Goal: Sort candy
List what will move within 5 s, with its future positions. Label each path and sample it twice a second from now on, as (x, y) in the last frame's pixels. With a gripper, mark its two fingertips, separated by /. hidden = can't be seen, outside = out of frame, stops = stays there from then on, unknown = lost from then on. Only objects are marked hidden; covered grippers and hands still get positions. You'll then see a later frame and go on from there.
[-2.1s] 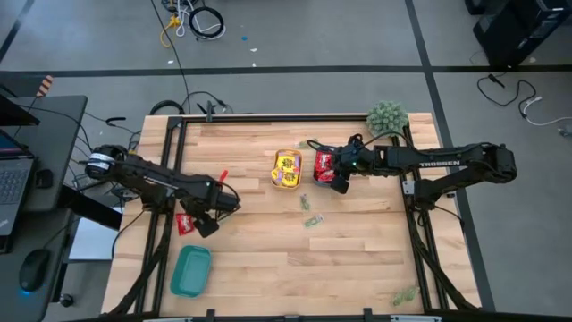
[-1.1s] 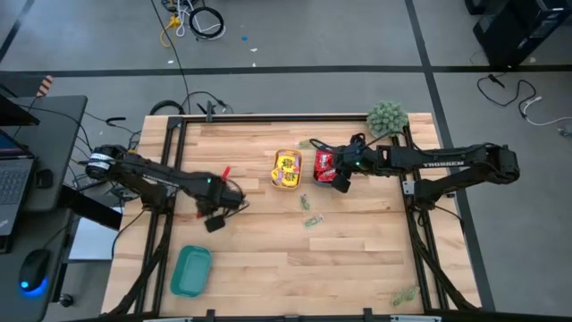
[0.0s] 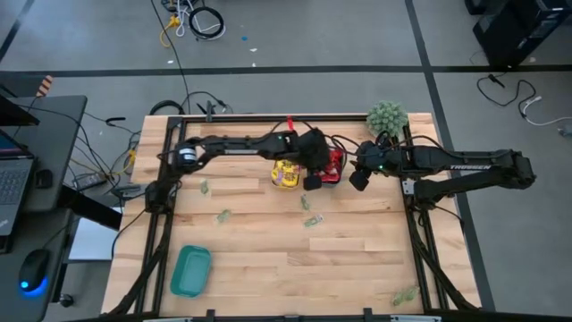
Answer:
robot's left gripper: (325, 168)/(325, 168) (326, 170)/(326, 173) (328, 165)/(328, 175) (325, 153)/(325, 154) (325, 152)/(325, 152) (283, 154)/(283, 154) (262, 159)/(262, 159) (256, 161)/(256, 161) stops
robot's right gripper: (350, 162)/(355, 156) (350, 163)/(355, 156) (350, 164)/(355, 155) (342, 162)/(344, 159) (335, 165)/(335, 165) (328, 163)/(329, 162) (313, 133)/(314, 130) (302, 140)/(305, 129) (306, 145)/(308, 136) (305, 147)/(306, 143) (304, 146)/(304, 145)

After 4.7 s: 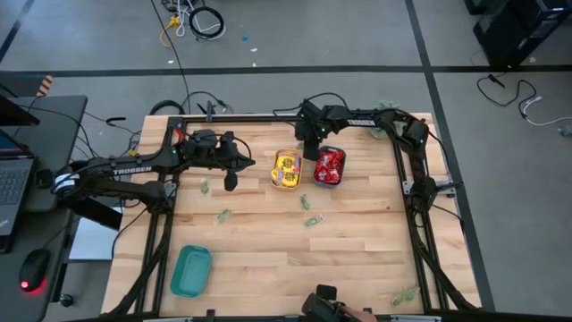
green wrapped candy: (304, 145) (302, 143) (290, 131) (287, 136) (286, 137) (283, 138) (266, 153) hidden hidden hidden hidden
robot's left gripper: (255, 162)/(255, 163) (257, 159)/(257, 159) (260, 148)/(260, 151) (268, 142)/(269, 150) (279, 136)/(281, 143) (279, 138)/(279, 138) (263, 151)/(263, 151) (230, 184)/(230, 184) (193, 235)/(193, 235) (198, 248)/(198, 248) (212, 250)/(212, 250)
robot's right gripper: (304, 148)/(304, 143) (304, 139)/(304, 139) (295, 128)/(295, 128) (287, 135)/(287, 135) (286, 135)/(286, 135) (288, 136)/(288, 133) (314, 124)/(319, 114) (316, 137)/(319, 131) stops

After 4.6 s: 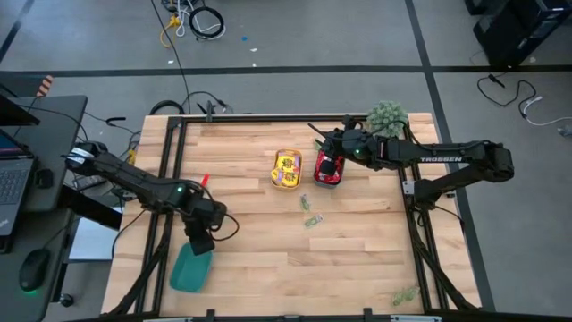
teal container: (191, 267) (197, 262) (202, 257) (206, 254) stops
robot's left gripper: (201, 248)/(201, 248) (212, 250)/(212, 250) (224, 245)/(224, 246) (218, 231)/(219, 240) (225, 202)/(227, 208) (221, 200)/(224, 209) (220, 205)/(223, 214) (223, 207)/(226, 216) (229, 209)/(229, 210) (227, 204)/(227, 204) (211, 239)/(211, 239)

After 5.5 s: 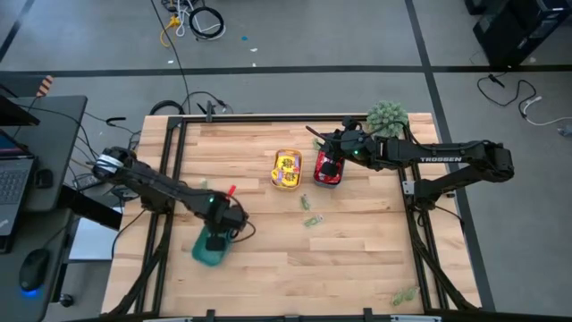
teal container: (213, 242) (240, 195) (245, 179) (246, 174) stops
robot's left gripper: (222, 229)/(222, 229) (251, 181)/(251, 181) (246, 164)/(247, 165) (242, 160)/(245, 169) (216, 174)/(220, 179) (201, 182)/(206, 186) (200, 185)/(207, 190) (211, 183)/(213, 185) (223, 167)/(223, 167) (248, 167)/(248, 168) (245, 161)/(249, 166)

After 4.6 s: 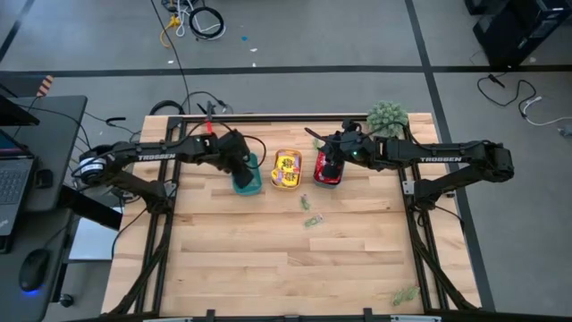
green wrapped candy: (316, 144) (316, 144) (316, 144) (316, 144) (316, 144) hidden (264, 149) (256, 159) (249, 170) (245, 175) (245, 175)
robot's left gripper: (246, 169)/(248, 171) (253, 159)/(254, 160) (267, 148)/(267, 148) (264, 143)/(264, 143) (251, 142)/(251, 142) (241, 139)/(242, 139) (237, 133)/(237, 133) (232, 125)/(232, 126) (232, 126)/(232, 126) (232, 126)/(232, 126) (239, 137)/(239, 137)
robot's right gripper: (318, 148)/(322, 139) (315, 134)/(321, 126) (312, 127)/(318, 121) (312, 140)/(318, 135) (312, 143)/(317, 139) (312, 130)/(312, 130) (266, 147)/(266, 146) (251, 161)/(251, 161) (249, 171)/(250, 170) (248, 181)/(251, 174) (296, 202)/(296, 200)

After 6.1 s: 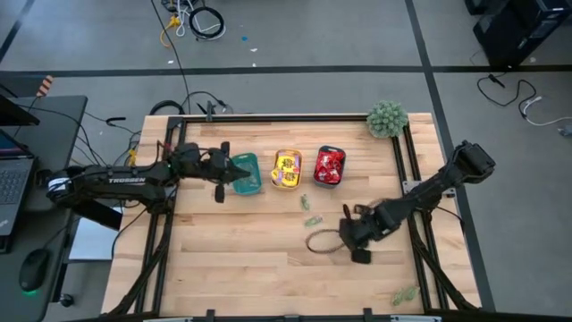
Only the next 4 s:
red candy packet: (330, 164) (330, 164) (330, 164) (326, 166) (323, 167) (321, 167) (319, 167) stops
green wrapped candy: (305, 203) (305, 203) hidden hidden (285, 209) (283, 210) (280, 211) (279, 212) hidden
green wrapped candy: (313, 221) (313, 221) (299, 227) stops
grey container of red candies: (330, 166) (330, 166) (330, 166) (325, 170) (321, 171) (319, 171) stops
robot's left gripper: (251, 173)/(251, 173) (256, 185)/(256, 185) (262, 193)/(262, 193) (260, 190)/(260, 190) (260, 191)/(260, 191) (260, 192)/(260, 195) (263, 195)/(263, 199) (276, 202)/(278, 210) (282, 203)/(283, 212)
robot's right gripper: (354, 242)/(354, 237) (323, 216)/(323, 216) (299, 208)/(299, 208) (308, 196)/(308, 196) (285, 205)/(285, 205) (309, 210)/(310, 209) (321, 196)/(322, 194) (323, 192)/(324, 189) (324, 192)/(325, 189)

